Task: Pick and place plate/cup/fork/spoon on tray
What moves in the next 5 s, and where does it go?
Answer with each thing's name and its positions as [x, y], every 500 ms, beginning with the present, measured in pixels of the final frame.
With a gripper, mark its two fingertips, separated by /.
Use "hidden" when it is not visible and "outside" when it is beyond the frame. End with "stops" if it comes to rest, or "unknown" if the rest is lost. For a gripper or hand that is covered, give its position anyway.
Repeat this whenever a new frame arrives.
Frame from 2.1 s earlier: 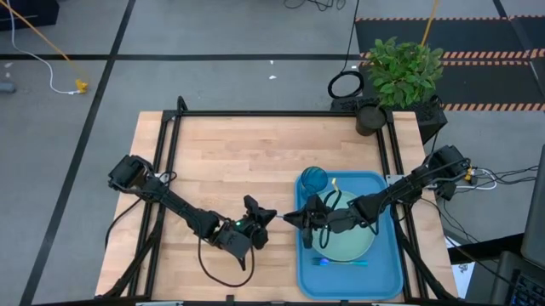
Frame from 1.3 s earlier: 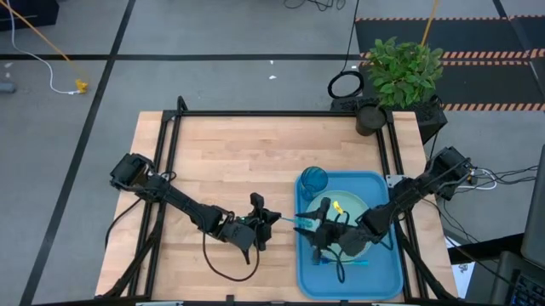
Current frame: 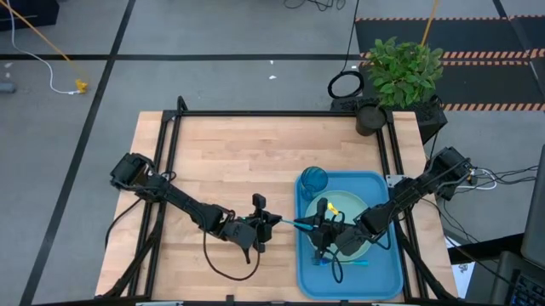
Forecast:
metal spoon with teal handle: [280, 219] [280, 219] [283, 226] [300, 249] [330, 281] [338, 283] [340, 277] stops
robot's left gripper: [281, 218]/[281, 219] [281, 217]/[281, 220] [282, 217]/[282, 229] [268, 225]/[267, 240] [265, 234]/[264, 249] [271, 244]/[271, 259] stops
robot's right gripper: [294, 223]/[294, 221] [294, 223]/[294, 221] [295, 227]/[295, 225] [308, 250]/[308, 247] [341, 285]/[340, 282] [354, 285]/[353, 282] [353, 278]/[352, 276] [354, 279]/[353, 276] [353, 279]/[352, 277] [354, 277]/[353, 274] [357, 277]/[356, 274]

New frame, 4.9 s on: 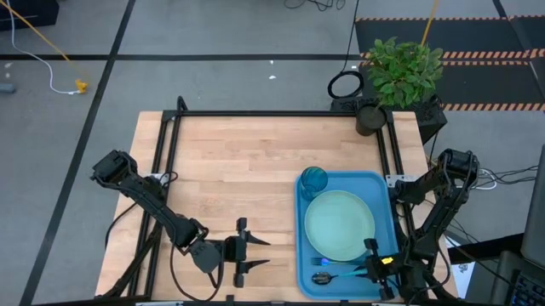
robot's left gripper: [270, 246]/[270, 261] [270, 245]/[270, 261] [271, 243]/[271, 259] [272, 241]/[272, 257] [278, 233]/[277, 248] [280, 229]/[279, 244] stops
robot's right gripper: [356, 277]/[356, 274] [358, 279]/[357, 273] [348, 280]/[347, 276] [337, 286]/[337, 286] [342, 277]/[342, 277] [344, 275]/[344, 275] [345, 278]/[345, 278] [345, 282]/[345, 282] [344, 283]/[344, 283] [343, 283]/[343, 283] [346, 278]/[346, 278]

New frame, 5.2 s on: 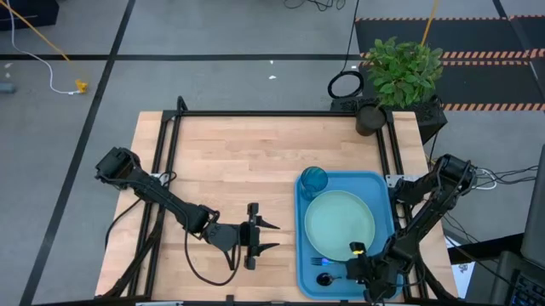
robot's right gripper: [347, 280]/[347, 280] [345, 280]/[345, 280] [344, 281]/[344, 281] [346, 277]/[346, 277] [348, 277]/[348, 277] [347, 279]/[347, 279] [343, 277]/[343, 277] [340, 281]/[340, 281] [361, 272]/[361, 272] [362, 274]/[362, 274] [363, 277]/[363, 277]

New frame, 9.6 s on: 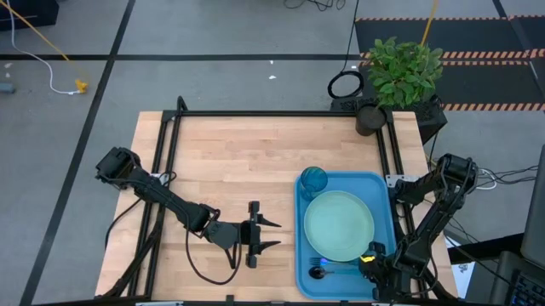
robot's left gripper: [281, 227]/[281, 242] [284, 228]/[284, 242] [275, 213]/[275, 214] [274, 190]/[274, 191] [273, 191]/[273, 192] [271, 189]/[271, 190] [270, 188]/[270, 188] [254, 183]/[254, 183] [240, 182]/[240, 183] stops
robot's right gripper: [365, 279]/[365, 279] [355, 287]/[355, 287] [346, 240]/[346, 240] [342, 219]/[342, 219] [344, 218]/[344, 218] [342, 210]/[342, 210] [343, 210]/[343, 210] [345, 208]/[345, 208] [344, 201]/[344, 201] [341, 190]/[341, 190] [340, 181]/[340, 181]

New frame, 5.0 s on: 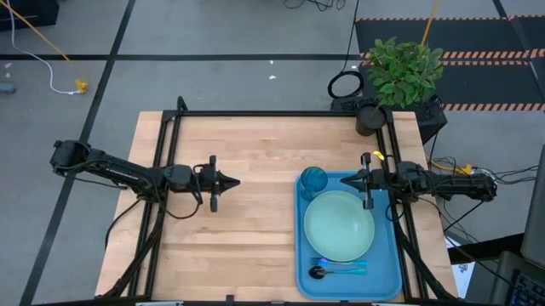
robot's left gripper: [240, 182]/[240, 183] [233, 185]/[233, 186] [226, 184]/[225, 185] [219, 179]/[219, 180] [212, 178]/[212, 179] stops

